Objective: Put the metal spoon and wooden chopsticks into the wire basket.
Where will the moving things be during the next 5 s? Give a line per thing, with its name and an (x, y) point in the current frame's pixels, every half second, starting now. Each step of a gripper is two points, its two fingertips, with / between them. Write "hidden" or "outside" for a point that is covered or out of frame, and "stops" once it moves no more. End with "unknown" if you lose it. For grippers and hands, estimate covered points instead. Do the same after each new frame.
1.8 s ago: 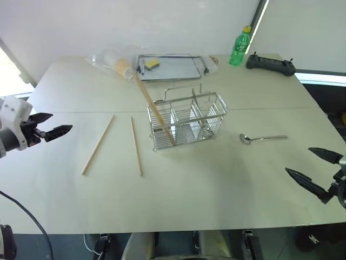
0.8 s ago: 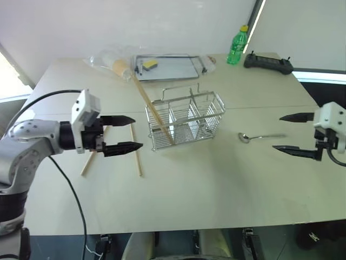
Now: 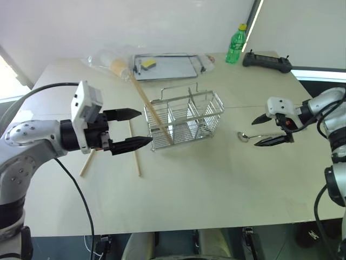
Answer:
metal spoon: (258, 137) (257, 136) (257, 136) (258, 137) (255, 130) (246, 82) (223, 45) (210, 38) (206, 49) (205, 67) (215, 107)
left gripper: (142, 113)/(153, 139) (140, 110)/(152, 135) (140, 105)/(154, 130) (141, 102)/(155, 128) (144, 106)/(155, 133) (146, 108)/(155, 137) (145, 104)/(153, 133) (144, 99)/(153, 129) (145, 96)/(155, 126) (147, 92)/(156, 121) (148, 89)/(157, 119)
right gripper: (251, 124)/(254, 145) (255, 126)/(253, 145) (256, 129)/(254, 146) (256, 133)/(255, 141) (252, 129)/(252, 132) (243, 82)/(242, 86) (221, 46)/(219, 49) (209, 39)/(206, 42) (204, 51)/(201, 54) (205, 69)/(202, 71) (214, 78)/(196, 88)

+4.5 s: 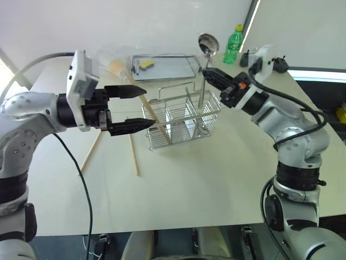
metal spoon: (205, 67) (215, 107) (203, 108) (200, 108) (203, 108) (205, 108) stops
wooden chopstick: (95, 146) (95, 146) (95, 146) (97, 145) (99, 144) (102, 142) (102, 139) (95, 112) (123, 63) (158, 53) (181, 73)
wooden chopstick: (133, 147) (133, 147) (133, 147) (135, 146) (137, 145) (140, 144) stops
left gripper: (147, 92)/(156, 121) (148, 89)/(157, 119) (111, 86)/(125, 108) (98, 90)/(113, 108) (100, 100)/(115, 115) (103, 110)/(117, 122) (111, 117)/(117, 122) (101, 90)/(103, 93) outside outside (186, 48)/(189, 50)
right gripper: (205, 69)/(202, 71) (214, 78)/(196, 88) (242, 91)/(233, 116) (250, 102)/(243, 131) (245, 111)/(234, 139) (240, 120)/(226, 146) (238, 126)/(224, 152) (240, 134)/(227, 160) (246, 140)/(234, 165) (246, 140)/(233, 166) (242, 139)/(227, 165)

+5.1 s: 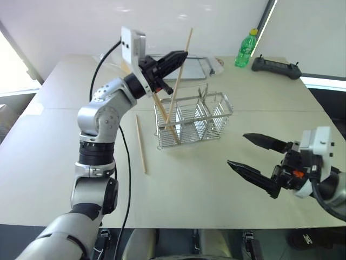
wooden chopstick: (179, 79) (177, 105) (183, 106) (177, 105) (178, 105) (177, 105) (177, 105) (174, 106) (172, 106) (169, 106) (165, 106)
wooden chopstick: (141, 144) (139, 144) (144, 143) (139, 145) (140, 144) (116, 124) (123, 44) (158, 7) (166, 24) (170, 39) (163, 48)
left gripper: (185, 51)/(188, 53) (163, 23)/(176, 25) (105, 84)/(117, 87) (132, 109)/(142, 109) (133, 117)/(138, 118) (104, 97)/(107, 98) outside outside outside (165, 0)/(168, 1) (159, 10)/(163, 12)
right gripper: (243, 135)/(227, 161) (240, 138)/(226, 165) (238, 140)/(224, 166) (234, 140)/(218, 163) (238, 139)/(220, 161) (240, 135)/(221, 157) (240, 132)/(223, 154) (243, 132)/(225, 153) (245, 132)/(227, 152) (246, 131)/(228, 151) (245, 129)/(227, 149)

